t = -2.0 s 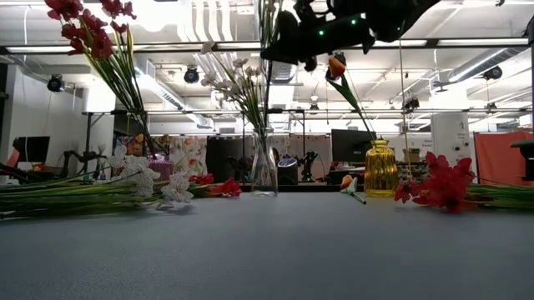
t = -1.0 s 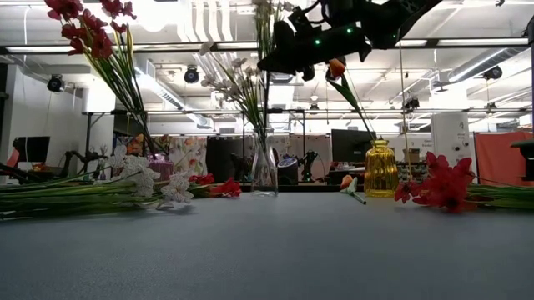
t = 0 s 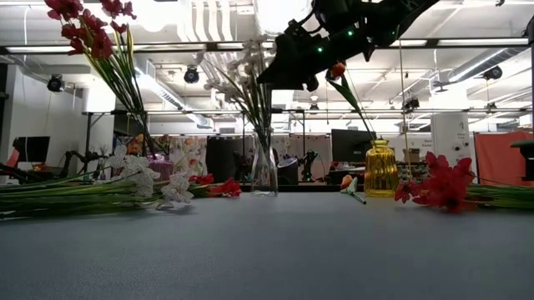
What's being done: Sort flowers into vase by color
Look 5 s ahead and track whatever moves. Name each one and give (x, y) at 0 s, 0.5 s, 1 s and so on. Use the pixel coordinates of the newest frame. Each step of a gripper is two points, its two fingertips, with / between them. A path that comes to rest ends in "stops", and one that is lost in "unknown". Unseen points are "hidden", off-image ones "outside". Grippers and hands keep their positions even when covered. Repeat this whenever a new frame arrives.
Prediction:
robot's right gripper: (258, 80)/(267, 86) (265, 80)/(274, 87) (273, 87)/(281, 94) (308, 65)/(311, 79) (372, 42)/(369, 68) (485, 89)/(482, 108) outside (514, 168)/(526, 163) (504, 201)/(521, 195) (504, 200)/(506, 199) (469, 169)/(469, 169)

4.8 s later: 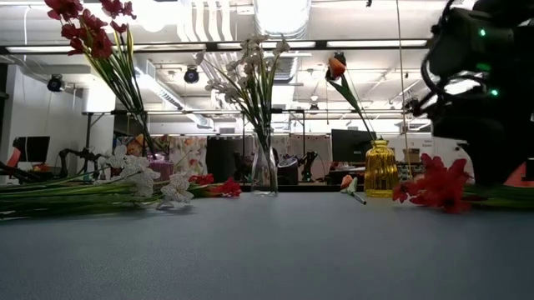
orange tulip: hidden (438, 114) (389, 57) (370, 60) (386, 65) (383, 58) (379, 67) (375, 75) (372, 83) (371, 90) (371, 92)
robot's right gripper: (488, 194)/(488, 194) (421, 113)/(422, 113) (354, 24)/(354, 24) (364, 2)/(364, 2) (380, 20)/(381, 20) (380, 19)/(380, 20) (375, 28)/(376, 28) (369, 41)/(370, 41) (364, 51)/(365, 51) (362, 58)/(363, 58) (361, 59)/(364, 59)

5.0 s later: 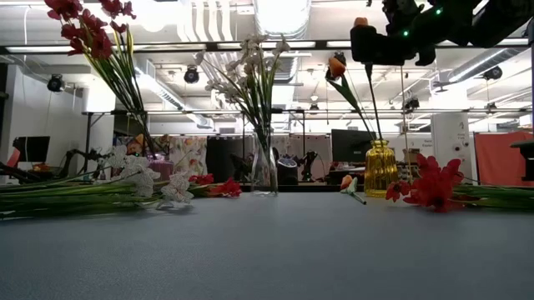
orange tulip: (371, 92) (371, 108) (368, 110) (365, 113) stops
white flower bunch: (93, 191) (93, 191) (93, 191) (93, 191) (93, 191) (93, 191) (93, 191) (94, 192) (96, 192) (124, 164) (167, 76)
robot's left gripper: outside outside outside outside (178, 4)/outside (128, 31)/(122, 0) (44, 92)/(35, 70) outside outside outside (102, 67)/(102, 67)
robot's right gripper: (361, 59)/(364, 59) (360, 64)/(368, 63) (361, 65)/(375, 64) (367, 54)/(383, 51) (365, 27)/(381, 27) outside/(355, 6) (354, 6)/(354, 21) (353, 7)/(353, 20) (351, 8)/(351, 20) (351, 9)/(351, 21) (354, 15)/(353, 25)

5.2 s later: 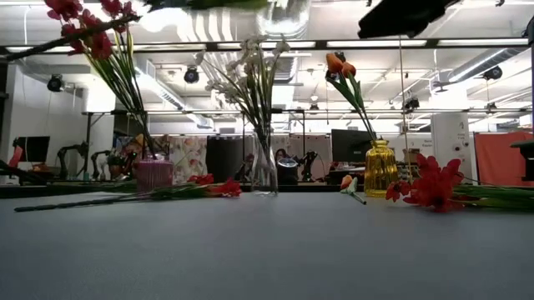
white flower bunch: (154, 8) (193, 6) (233, 12) (257, 27) (257, 32) (258, 34) (266, 39) (273, 44) (275, 50) (273, 59) (270, 65)
robot's left gripper: (161, 6)/(161, 6) outside outside outside (271, 0)/(271, 0) (266, 4)/(268, 0) (218, 3)/outside (203, 13)/(205, 8) stops
robot's right gripper: (361, 26)/(359, 35) (366, 48)/(364, 58) (338, 31)/(332, 44) outside outside outside outside (274, 37)/(275, 38) (269, 39)/(270, 39) (269, 53)/(269, 53) (267, 60)/(268, 60)

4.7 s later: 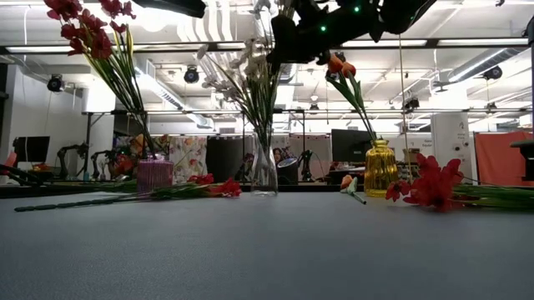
white flower bunch: (272, 62) (269, 66) (267, 70) (266, 69) (267, 63) (269, 61) (270, 66) (269, 74) (268, 83) (266, 92) (264, 97)
robot's right gripper: (268, 59)/(268, 59) (266, 64)/(266, 65) (263, 74)/(264, 74) (262, 73)/(267, 73) (263, 58)/(271, 60) (268, 54)/(269, 55) (270, 58)/(271, 59) (268, 68)/(269, 68) (268, 72)/(269, 72) (265, 87)/(266, 87) (263, 99)/(264, 99)

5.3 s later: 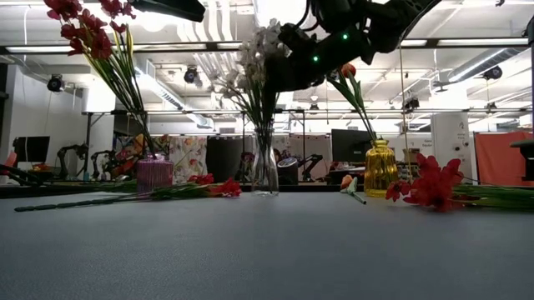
red flower bunch: (154, 194) (154, 194) (154, 194) (154, 194) (154, 194) (154, 194) (154, 194) (154, 194) (173, 195) (195, 167) (204, 139)
robot's left gripper: (202, 18)/(204, 13) (202, 18)/(204, 13) (201, 19)/(203, 14) (201, 19)/(204, 12) (203, 44)/(205, 30) (111, 146)/(105, 144) (74, 160)/(69, 167) (94, 183)/(101, 191) (91, 207)/(94, 210) (81, 198)/(81, 198) (82, 96)/(82, 96)
robot's right gripper: (264, 90)/(266, 90) (265, 89)/(273, 88) (272, 76)/(283, 77) (281, 42)/(291, 47) (313, 9)/(316, 20) outside/(322, 9) outside/(322, 10) outside/(320, 7) (318, 11)/(316, 20) (320, 14)/(318, 22) (329, 20)/(325, 27)

